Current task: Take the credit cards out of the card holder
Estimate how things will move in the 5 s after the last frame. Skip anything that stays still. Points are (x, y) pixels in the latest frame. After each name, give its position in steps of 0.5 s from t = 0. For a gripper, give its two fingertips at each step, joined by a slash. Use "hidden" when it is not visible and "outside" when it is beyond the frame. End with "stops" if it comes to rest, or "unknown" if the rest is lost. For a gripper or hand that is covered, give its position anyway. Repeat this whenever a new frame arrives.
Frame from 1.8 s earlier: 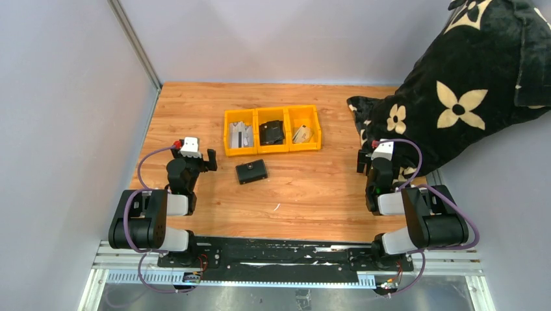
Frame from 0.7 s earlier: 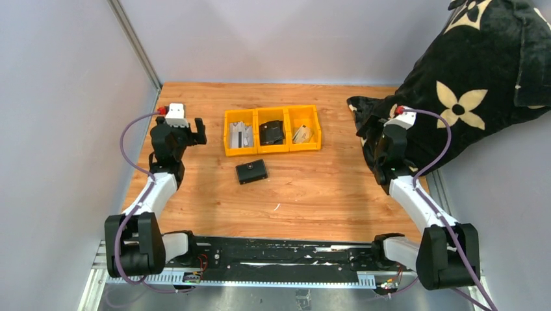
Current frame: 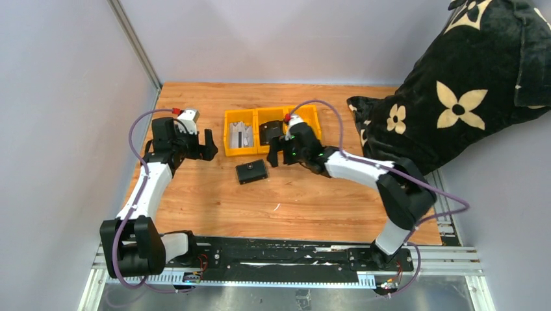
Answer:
black card holder: (251, 172) (251, 172) (248, 177) (249, 179) (249, 180) (248, 181) (249, 181) (246, 169) (238, 159) (232, 159) (228, 157)
robot's left gripper: (196, 145)/(218, 148) (198, 148)/(218, 152) (201, 150)/(217, 154) (209, 153)/(222, 157) (209, 154)/(227, 161) (206, 149)/(225, 158) (204, 149)/(222, 158) (206, 145)/(225, 150) (220, 153)/(234, 156) (224, 151)/(228, 152) (217, 150)/(223, 151)
robot's right gripper: (268, 158)/(288, 153) (246, 168)/(264, 161) (247, 174)/(258, 171) (250, 180)/(268, 178) (247, 171)/(262, 160) (245, 188)/(253, 169) (248, 189)/(255, 171) (252, 181)/(260, 168) (231, 165)/(243, 153) (227, 165)/(239, 152) (229, 144)/(245, 135)

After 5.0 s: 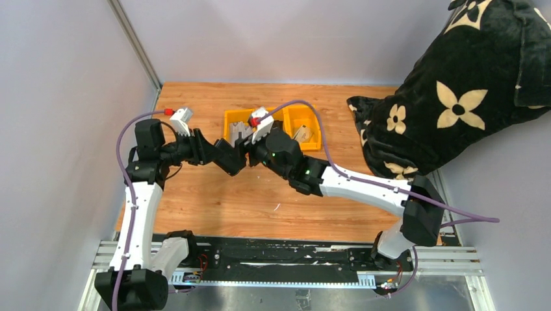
robot's right gripper: (229, 149)/(245, 139) (225, 145)/(238, 137) (223, 152)/(231, 146) (227, 150)/(229, 149) (230, 147)/(230, 147) (234, 149)/(247, 139) (227, 155)/(239, 145) (230, 149)/(231, 149) (232, 146)/(232, 146) (235, 144)/(235, 144) (242, 136)/(252, 132)

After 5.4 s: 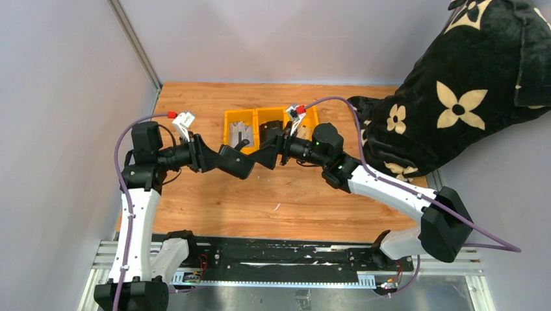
black card holder: (235, 162) (237, 161) (238, 161) (239, 164) (241, 167) (252, 161) (242, 181) (239, 180) (239, 183) (238, 181) (235, 166)
robot's left gripper: (223, 158)/(228, 159) (225, 156)/(228, 159) (225, 157)/(228, 160) (226, 159)/(229, 163) (225, 158)/(230, 165) (220, 157)/(231, 171) (218, 161)/(231, 186) (224, 164)/(231, 186) (230, 182)/(230, 182) (228, 167)/(228, 167) (228, 164)/(228, 164)
robot's right gripper: (249, 155)/(259, 146) (241, 157)/(247, 150) (240, 149)/(241, 148) (239, 141)/(240, 141) (239, 140)/(239, 140) (235, 141)/(235, 141) (226, 159)/(226, 159) (216, 170)/(216, 170) (209, 170)/(210, 167) (253, 174)/(257, 158) (263, 184)/(268, 162)

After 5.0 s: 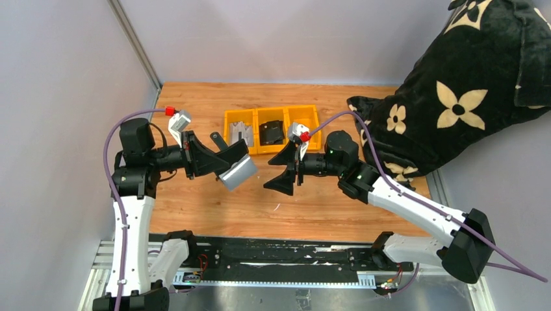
black card holder: (235, 166) (234, 167) (233, 166) (233, 165) (233, 164) (234, 167) (232, 171) (235, 181) (241, 180) (246, 178) (247, 176)
robot's left gripper: (229, 164)/(229, 164) (228, 166)/(228, 166) (227, 165)/(227, 165) (226, 164)/(226, 164) (226, 163)/(226, 163) (225, 164)/(225, 164) (226, 166)/(226, 166) (220, 146)/(227, 162) (224, 162)/(229, 174) (219, 160)/(231, 178) (223, 171)/(230, 192)
robot's right gripper: (264, 185)/(267, 164) (257, 174)/(264, 152) (248, 174)/(254, 151) (247, 171)/(253, 149) (243, 163)/(252, 141) (242, 165)/(245, 140) (236, 163)/(234, 153) (236, 174)/(236, 174) (238, 172)/(238, 172) (240, 173)/(240, 173) (247, 168)/(247, 168)

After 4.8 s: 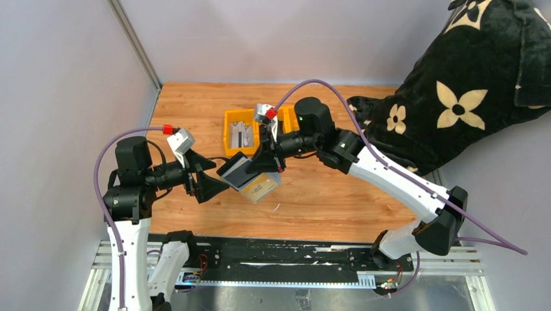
black card holder: (249, 176) (245, 177) (238, 180) (236, 180) (238, 182) (246, 179) (239, 187) (236, 186) (231, 178) (225, 172) (223, 168)
black credit card: (241, 173) (235, 173) (228, 176) (230, 175) (231, 178) (237, 175) (229, 185) (228, 186) (225, 179) (224, 172) (222, 170)
robot's left gripper: (217, 165)/(229, 184) (227, 173)/(230, 187) (229, 179)/(229, 179) (230, 179)/(230, 179) (229, 174)/(229, 180) (230, 174)/(231, 183) (232, 179)/(232, 184) (232, 182)/(232, 183) (229, 173)/(230, 174) (227, 167)/(228, 167) (226, 164)/(226, 165)
robot's right gripper: (246, 170)/(246, 170) (241, 170)/(241, 170) (228, 176)/(228, 169) (244, 187)/(242, 173) (246, 185)/(245, 181) (252, 181)/(253, 177) (246, 189)/(247, 185) (248, 192)/(248, 185) (253, 160)/(258, 148) (232, 176)/(237, 171) (228, 176)/(231, 173)

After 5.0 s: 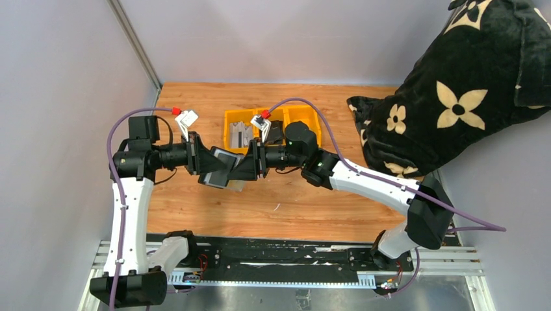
black credit card: (222, 170) (220, 169) (221, 171) (225, 172) (225, 173) (224, 172) (225, 170) (229, 171) (230, 172) (229, 171) (253, 168)
robot's right gripper: (228, 176)/(231, 173) (226, 174)/(229, 172) (227, 178)/(227, 178) (233, 179)/(233, 179) (234, 177)/(234, 176) (233, 176)/(233, 176) (234, 174)/(234, 174) (238, 176)/(238, 176) (239, 174)/(238, 174) (236, 172)/(236, 172) (258, 172)/(258, 172)

